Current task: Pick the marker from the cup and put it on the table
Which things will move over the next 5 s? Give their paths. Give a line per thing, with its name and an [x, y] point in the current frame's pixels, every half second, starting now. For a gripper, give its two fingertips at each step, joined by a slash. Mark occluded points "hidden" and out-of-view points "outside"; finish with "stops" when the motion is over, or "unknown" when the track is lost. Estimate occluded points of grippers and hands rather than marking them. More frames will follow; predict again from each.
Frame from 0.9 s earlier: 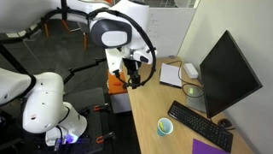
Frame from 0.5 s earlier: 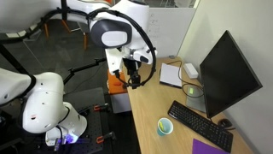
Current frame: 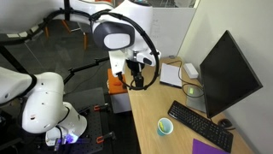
yellow marker: [162, 127] [162, 127] [162, 127] [162, 127] [162, 127] [162, 127] [162, 127] [162, 127] [163, 127] [164, 128] [167, 126]
gripper: [138, 89]/[134, 75] [157, 108]/[154, 93] [160, 123]/[159, 108] [163, 127]/[162, 111] [161, 128]/[160, 113] [163, 128]/[162, 119] [165, 129]/[165, 121] [167, 130]/[167, 122] [164, 130]/[164, 123] [165, 129]/[165, 127] [167, 127]/[167, 124]

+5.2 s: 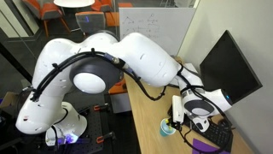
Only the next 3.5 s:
yellow marker: [168, 125] [157, 117] [146, 109] [140, 105] [144, 106] stops
gripper: [168, 125]/[168, 122] [164, 113]/[164, 110] [144, 102]/[146, 101] [137, 100]/[139, 100] [143, 103]/[145, 103] [142, 100]/[148, 99] [143, 93]/[151, 91] [141, 90]/[149, 87]

